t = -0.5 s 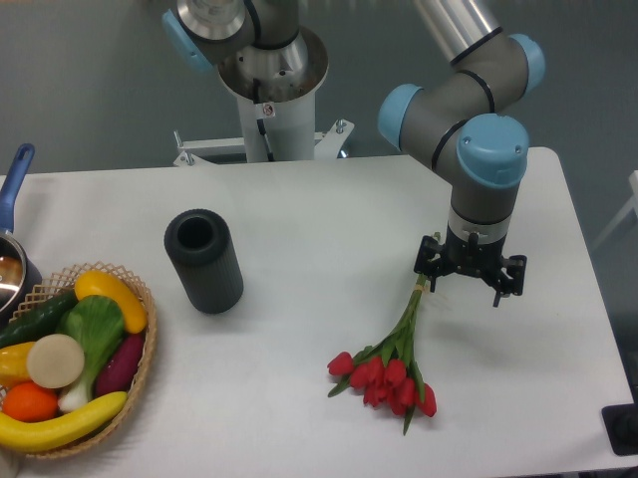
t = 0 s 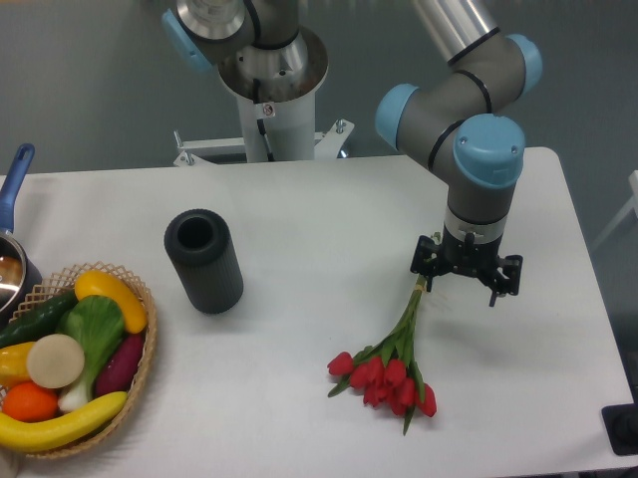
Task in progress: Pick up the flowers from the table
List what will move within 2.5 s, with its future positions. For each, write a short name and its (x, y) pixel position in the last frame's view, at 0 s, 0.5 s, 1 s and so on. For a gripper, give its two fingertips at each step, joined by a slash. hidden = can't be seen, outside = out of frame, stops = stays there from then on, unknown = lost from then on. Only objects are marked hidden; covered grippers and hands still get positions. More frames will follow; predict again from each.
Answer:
gripper: (491, 300)/(433, 286) (475, 299)/(419, 289) (450, 307)/(397, 294) (421, 312)/(371, 296) (409, 318)/(372, 306) (395, 314)/(395, 314)

